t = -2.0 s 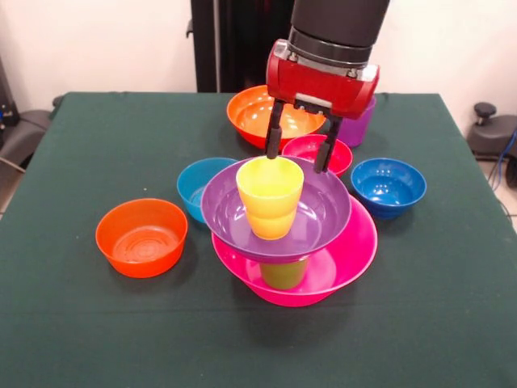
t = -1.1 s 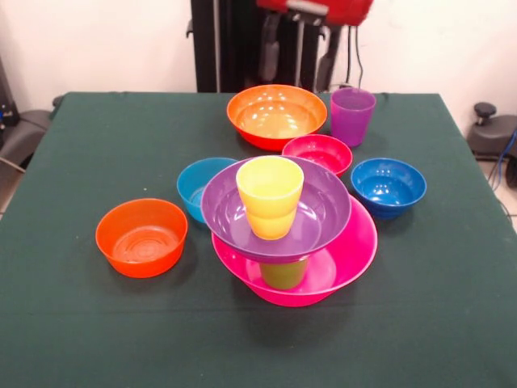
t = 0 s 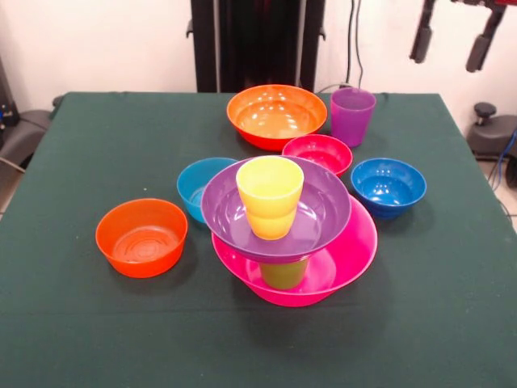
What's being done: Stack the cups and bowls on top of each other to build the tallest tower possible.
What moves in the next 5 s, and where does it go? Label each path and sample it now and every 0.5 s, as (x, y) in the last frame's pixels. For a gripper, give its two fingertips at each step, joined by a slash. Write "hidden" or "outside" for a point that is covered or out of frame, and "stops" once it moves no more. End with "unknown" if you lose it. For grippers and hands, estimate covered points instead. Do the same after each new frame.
dark blue bowl: (389, 188) (389, 188) (389, 188) (389, 188) (389, 188) (389, 188) (389, 188) (389, 188) (389, 188) (389, 181) (388, 175)
gripper: (462, 68)/(420, 61) (467, 98)/(428, 89) (436, 134)/(401, 124) (430, 147)/(397, 137) (435, 159)/(404, 148) (419, 188)/(389, 178) (412, 203)/(383, 192) (430, 201)/(401, 191) (429, 210)/(400, 199) (414, 221)/(386, 211) (417, 218)/(389, 208)

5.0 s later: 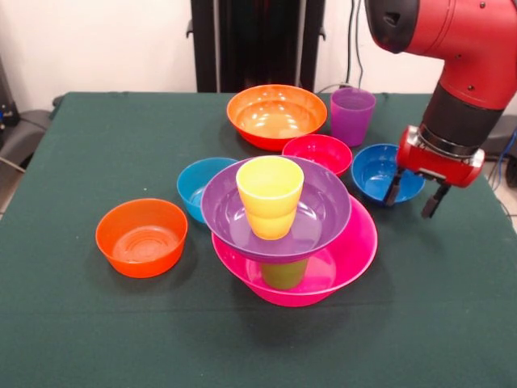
gripper: (420, 217)/(392, 207) (433, 212)/(405, 202) (432, 208)/(405, 198) (426, 191)/(399, 181) (431, 182)/(402, 172) (428, 184)/(400, 173) (415, 181)/(388, 170) (401, 178)/(375, 167) (397, 185)/(373, 175) (403, 181)/(378, 171) (411, 176)/(386, 166)

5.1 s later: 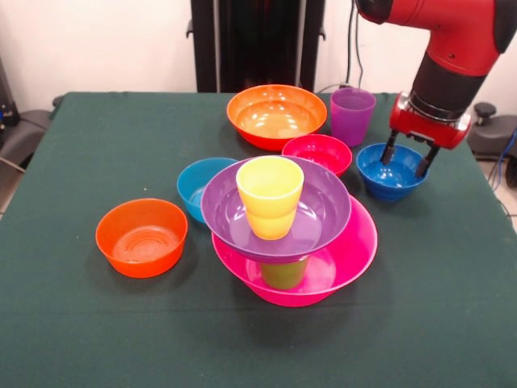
dark blue bowl: (393, 171) (402, 175) (411, 176) (413, 176) (413, 176) (414, 176) (423, 177) (427, 179) (419, 178) (416, 177) (410, 176)
gripper: (413, 176)/(387, 166) (424, 177)/(398, 167) (435, 176)/(409, 166) (441, 175)/(414, 165) (448, 173)/(421, 163) (446, 174)/(419, 164) (448, 178)/(422, 168) (465, 177)/(439, 169) (472, 177)/(445, 168) (449, 185)/(422, 175) (442, 197)/(416, 187)

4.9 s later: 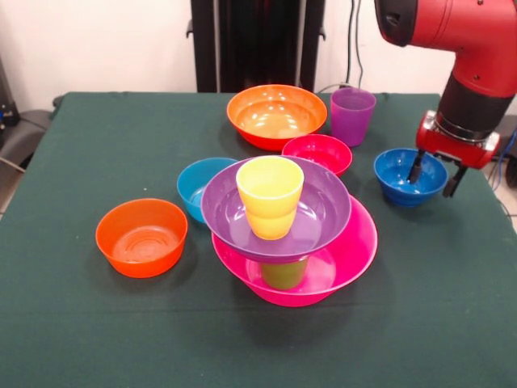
dark blue bowl: (410, 176) (410, 176) (410, 176) (407, 176) (393, 176) (385, 170) (375, 138) (383, 93) (389, 66) (354, 73) (276, 98)
gripper: (442, 195)/(415, 185) (447, 201)/(421, 191) (444, 202)/(418, 192) (432, 201)/(412, 193) (415, 195)/(415, 195) (412, 191)/(412, 191) (401, 159)/(401, 159) (409, 110)/(409, 110) (425, 80)/(425, 80) (397, 94)/(397, 94) (315, 121)/(315, 121)

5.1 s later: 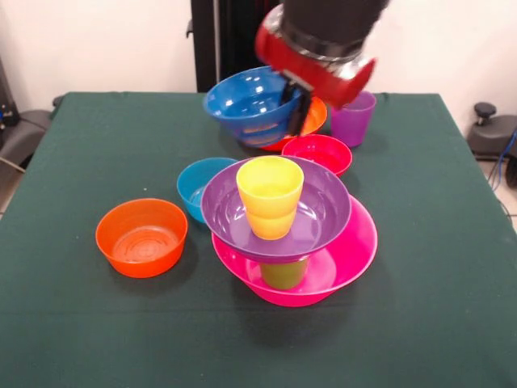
dark blue bowl: (253, 106) (233, 134) (239, 146) (240, 147) (242, 147) (256, 146) (264, 145) stops
gripper: (287, 131)/(287, 131) (264, 162)/(264, 162) (270, 172)/(270, 172) (272, 173)/(272, 173) (273, 172)/(273, 172) (292, 171)/(292, 171) (297, 171)/(297, 171) stops

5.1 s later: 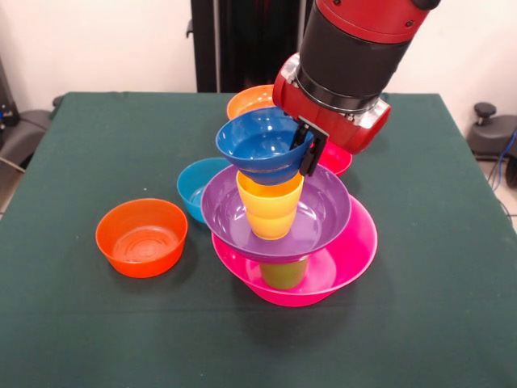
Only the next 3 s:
dark blue bowl: (265, 145) (265, 145) (265, 157) (267, 160) stops
gripper: (297, 171)/(297, 171) (297, 171)/(297, 171) (307, 184)/(283, 168) (310, 190)/(279, 169) (313, 182)/(282, 161) (333, 120)/(299, 99) (334, 82)/(297, 61)

